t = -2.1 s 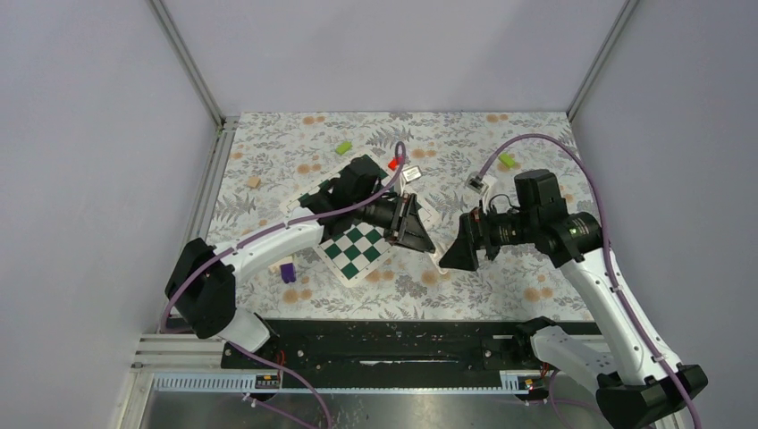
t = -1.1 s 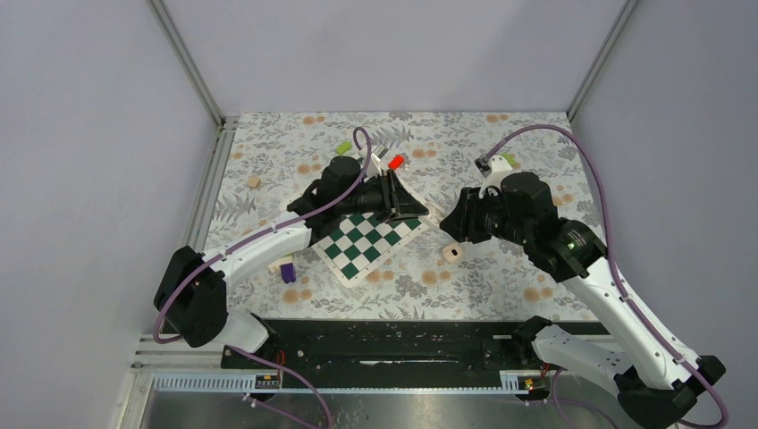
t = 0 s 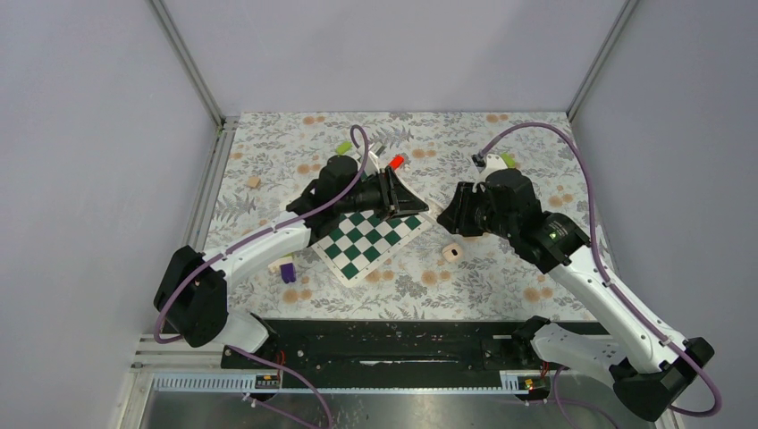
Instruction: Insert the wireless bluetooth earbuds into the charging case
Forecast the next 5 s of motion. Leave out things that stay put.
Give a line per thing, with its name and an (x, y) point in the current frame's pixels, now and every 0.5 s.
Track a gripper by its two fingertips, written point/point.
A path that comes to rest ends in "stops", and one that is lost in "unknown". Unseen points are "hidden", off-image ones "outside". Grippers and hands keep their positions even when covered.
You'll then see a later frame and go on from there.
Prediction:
robot's right gripper: (439, 218)/(446, 218) (440, 215)/(444, 215) (438, 212)/(441, 212) (439, 211)/(442, 211) (439, 212)/(441, 213) (441, 208)/(449, 209) (431, 205)/(441, 206) stops

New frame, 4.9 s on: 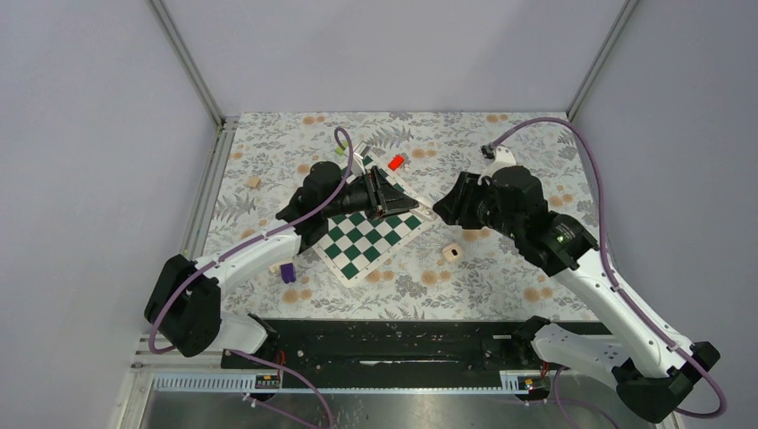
white earbud charging case: (424, 209) (424, 209) (424, 209) (424, 210) (424, 211) (424, 211) (430, 221) (425, 234) (421, 247) (422, 244) (424, 241)
robot's left gripper: (414, 206)/(417, 203) (414, 207)/(418, 204) (415, 207)/(418, 205) (415, 208)/(418, 205) (414, 209)/(418, 206) (414, 208)/(417, 205) (420, 213)/(423, 212) (414, 234)/(416, 235) (416, 235)/(418, 237) (419, 232)/(420, 233) (422, 229)/(424, 230)
robot's right gripper: (434, 206)/(448, 206) (422, 208)/(442, 207) (429, 201)/(452, 201) (433, 206)/(450, 207) (428, 209)/(441, 211) (427, 210)/(443, 213) (433, 205)/(454, 201) (428, 224)/(435, 220) (426, 243)/(429, 243) (428, 245)/(434, 244) (425, 246)/(438, 241)

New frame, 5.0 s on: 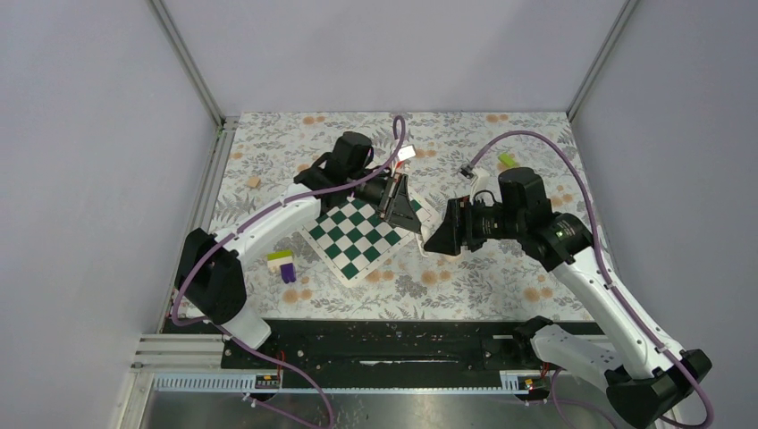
robot's left gripper: (422, 229)/(424, 230) (423, 228)/(425, 229) (423, 230)/(425, 231) (421, 233)/(423, 234) (422, 234)/(423, 235) (422, 233)/(424, 234) (423, 231)/(425, 232) (415, 219)/(425, 223) (407, 205)/(417, 211) (406, 231)/(416, 255) (421, 228)/(427, 260)
robot's right gripper: (424, 246)/(438, 240) (427, 240)/(442, 236) (425, 236)/(438, 232) (426, 239)/(436, 237) (424, 243)/(430, 243) (426, 239)/(429, 240) (427, 238)/(428, 238) (428, 239)/(429, 240) (435, 233)/(438, 235) stops

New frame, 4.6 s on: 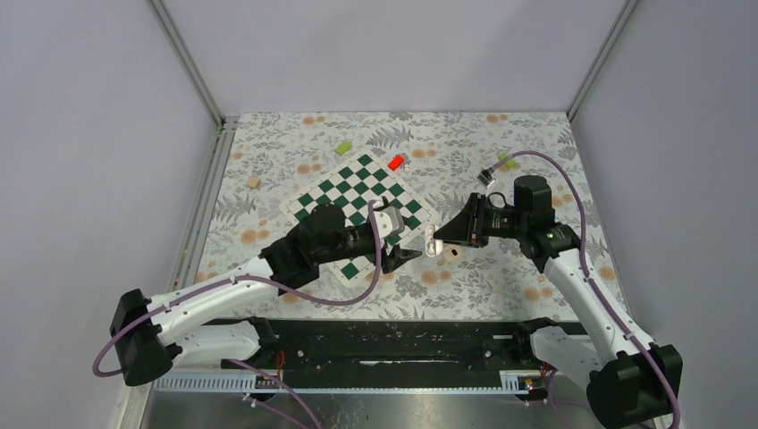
robot's left gripper: (413, 223)/(422, 251) (424, 235)/(427, 265) (429, 241)/(430, 265) (432, 242)/(434, 261) (435, 242)/(436, 257) (437, 245)/(437, 252) (437, 246)/(437, 248) (435, 241)/(436, 248) (431, 240)/(433, 257) (433, 242)/(435, 258) (434, 246)/(435, 254)

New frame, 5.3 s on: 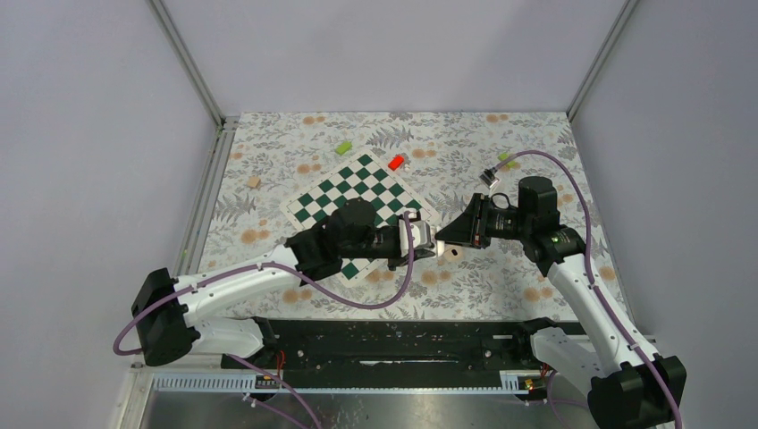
robot's left gripper: (434, 247)/(435, 253) (434, 244)/(435, 251) (433, 240)/(435, 254) (436, 243)/(438, 253) (436, 244)/(437, 250) (432, 238)/(433, 242) (431, 233)/(432, 237) (431, 225)/(432, 229) stops

